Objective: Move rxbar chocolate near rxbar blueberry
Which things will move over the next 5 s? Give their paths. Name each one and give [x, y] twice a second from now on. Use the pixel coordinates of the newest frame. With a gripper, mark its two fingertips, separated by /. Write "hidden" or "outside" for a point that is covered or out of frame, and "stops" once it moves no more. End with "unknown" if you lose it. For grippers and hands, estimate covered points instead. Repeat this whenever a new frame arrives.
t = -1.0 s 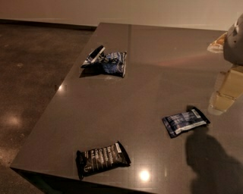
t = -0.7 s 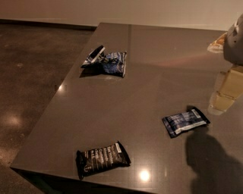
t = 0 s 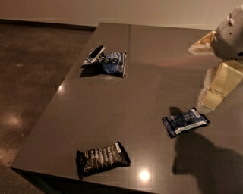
black chocolate RXBAR: [103, 160] [103, 160] [103, 160] [103, 160] [103, 160] [103, 160] [103, 160] [103, 160] [103, 160] [115, 150] [131, 135]
robot gripper: [190, 50]/[201, 111] [168, 59]/[183, 128] [146, 74]/[162, 152] [126, 90]/[145, 170] [112, 105]/[135, 181] [97, 119]/[125, 191] [93, 129]/[119, 190] [94, 138]/[113, 185] [95, 146]/[107, 179] [111, 142]/[118, 163] [129, 130]/[132, 143]

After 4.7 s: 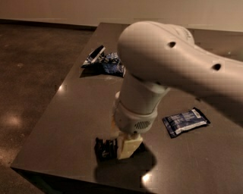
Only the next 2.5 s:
black chocolate RXBAR: [120, 147] [136, 129] [153, 112] [164, 107] [168, 105] [167, 107]
blue blueberry RXBAR: [185, 122] [185, 122] [185, 122] [193, 122] stops
robot gripper: [117, 141]/[121, 158] [135, 125]/[138, 136] [154, 108]/[155, 114] [165, 103]/[166, 108] [169, 101]/[170, 106] [165, 95]/[169, 114]

